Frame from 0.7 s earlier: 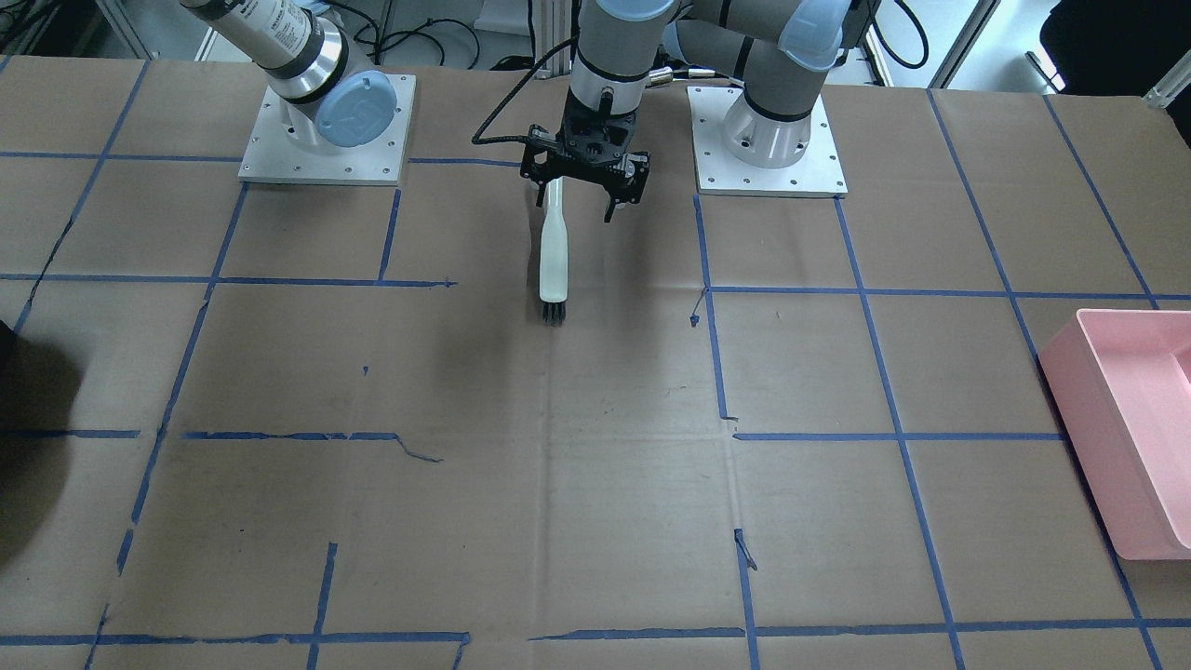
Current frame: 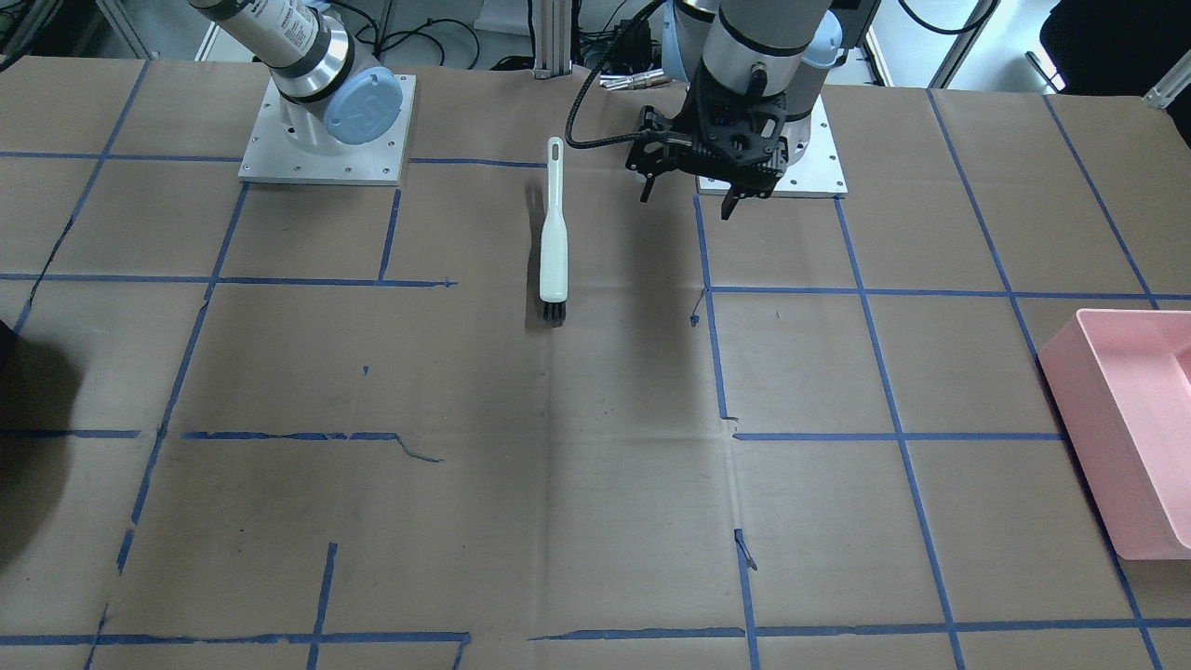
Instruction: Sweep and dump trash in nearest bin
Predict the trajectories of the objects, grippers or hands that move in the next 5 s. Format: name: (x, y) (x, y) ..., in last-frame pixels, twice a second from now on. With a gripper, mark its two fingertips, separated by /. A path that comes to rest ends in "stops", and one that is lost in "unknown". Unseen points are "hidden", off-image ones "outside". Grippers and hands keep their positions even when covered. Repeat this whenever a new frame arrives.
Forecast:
pale green dustpan: hidden hidden hidden hidden hidden hidden (60, 529) (219, 540) (413, 551) (461, 535) (510, 518)
robot's left gripper: (719, 213)/(646, 198) (770, 184)/(687, 170) (803, 206)/(719, 195) (796, 217)/(716, 209) (801, 206)/(719, 201) (800, 196)/(718, 190) (800, 197)/(718, 190) (804, 204)/(721, 197) (806, 188)/(722, 183) (813, 197)/(732, 191) (832, 204)/(753, 193)
robot's right gripper: outside outside outside outside outside outside outside (115, 449)/(78, 471) (340, 438)/(309, 453) (449, 394)/(421, 403) (509, 383)/(483, 389)

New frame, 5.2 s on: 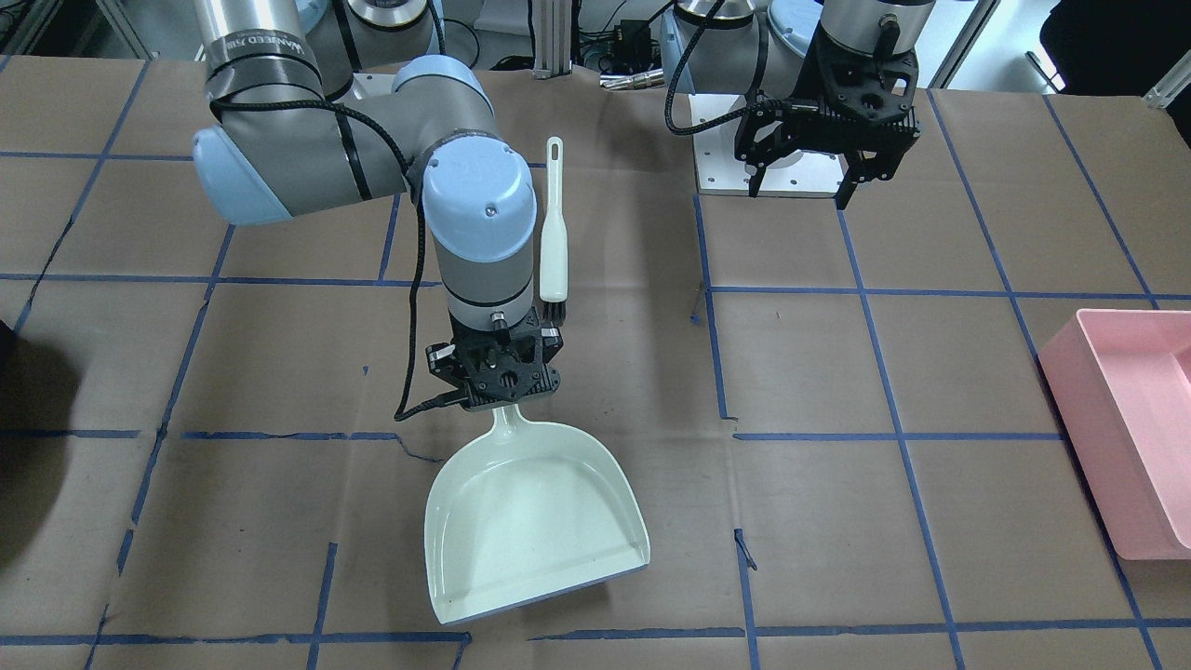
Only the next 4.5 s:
pale green dustpan: (532, 510) (538, 521) (544, 532) stops
robot's left gripper: (840, 204)/(760, 194) (853, 221)/(767, 210) (880, 221)/(792, 218) (863, 215)/(774, 216) (835, 215)/(748, 214) (825, 212)/(739, 207) stops
robot's right gripper: (520, 388)/(495, 392) (533, 413)/(508, 415) (554, 427)/(530, 428) (555, 422)/(531, 423) (556, 425)/(531, 425) (572, 428)/(500, 428) (499, 393)/(414, 392) (359, 316)/(262, 324) (297, 243)/(198, 248) (308, 228)/(212, 228)

